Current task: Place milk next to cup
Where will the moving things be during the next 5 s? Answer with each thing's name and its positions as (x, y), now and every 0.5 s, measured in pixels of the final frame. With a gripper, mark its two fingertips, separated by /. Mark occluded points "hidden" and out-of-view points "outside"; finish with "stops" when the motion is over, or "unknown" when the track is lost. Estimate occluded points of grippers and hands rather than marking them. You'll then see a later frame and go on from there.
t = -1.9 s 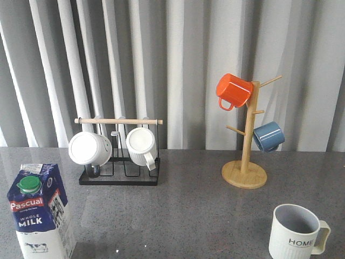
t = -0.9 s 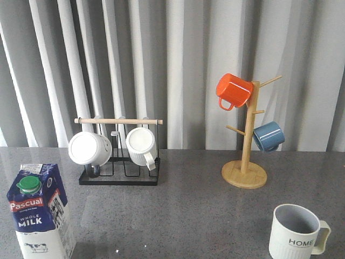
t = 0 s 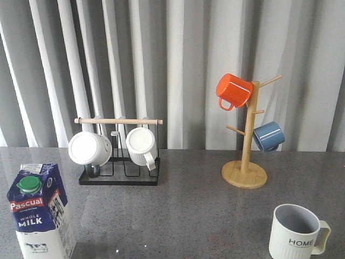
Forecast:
white HOME mug: (298, 233) (298, 233) (298, 233) (298, 233) (298, 233) (298, 233) (298, 233) (298, 233) (301, 233) (292, 230) (260, 227)
robot's right gripper: outside outside outside outside outside (337, 245)/outside (327, 238)/outside (319, 232)/(341, 233) (321, 229)/(327, 229) (321, 227)/(322, 227) (280, 215)/(282, 215)

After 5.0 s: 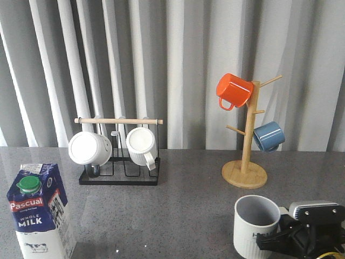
white HOME mug: (258, 227) (228, 228) (215, 228) stops
robot's right gripper: (278, 215)/(279, 215) (237, 216)/(238, 216) (233, 217)/(239, 217) (232, 224)/(247, 222) (250, 248)/(266, 246) outside (322, 248)/(342, 245) (333, 247)/outside stops

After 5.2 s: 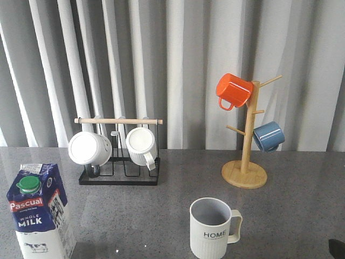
blue and white milk carton: (42, 215) (42, 215) (42, 215) (42, 215) (42, 215) (40, 215) (46, 214) (78, 212) (117, 210) (131, 208) (132, 207)
robot's left gripper: outside outside/(12, 233) (2, 217)/(39, 215) (15, 206)/(50, 205) (20, 195)/(55, 193) (27, 192)/(53, 191) (36, 192)/(57, 191) (72, 190)/(92, 191) (114, 185)/(133, 187) (127, 181)/(146, 185) (124, 180)/(146, 183)

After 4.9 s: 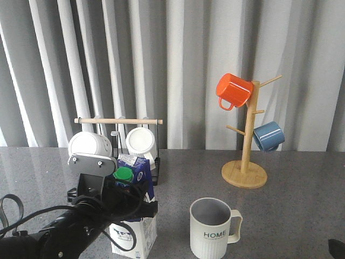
robot's left gripper: (125, 181)/(145, 184) (120, 178)/(149, 182) (108, 178)/(138, 186) (54, 199)/(85, 210) (1, 221)/(34, 223) (6, 225)/(25, 229) (15, 227)/(16, 227) (15, 227)/(15, 227) (15, 227)/(15, 227) outside outside
robot's right gripper: (333, 247)/outside (333, 247)/outside (333, 247)/outside (333, 247)/outside (333, 247)/outside (333, 247)/outside (333, 247)/outside (337, 246)/outside (344, 245)/(344, 245) stops

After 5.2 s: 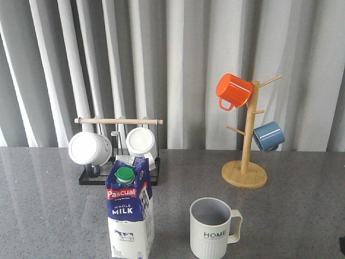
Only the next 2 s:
robot's right gripper: (344, 245)/(344, 245) (344, 245)/(344, 245) outside outside outside

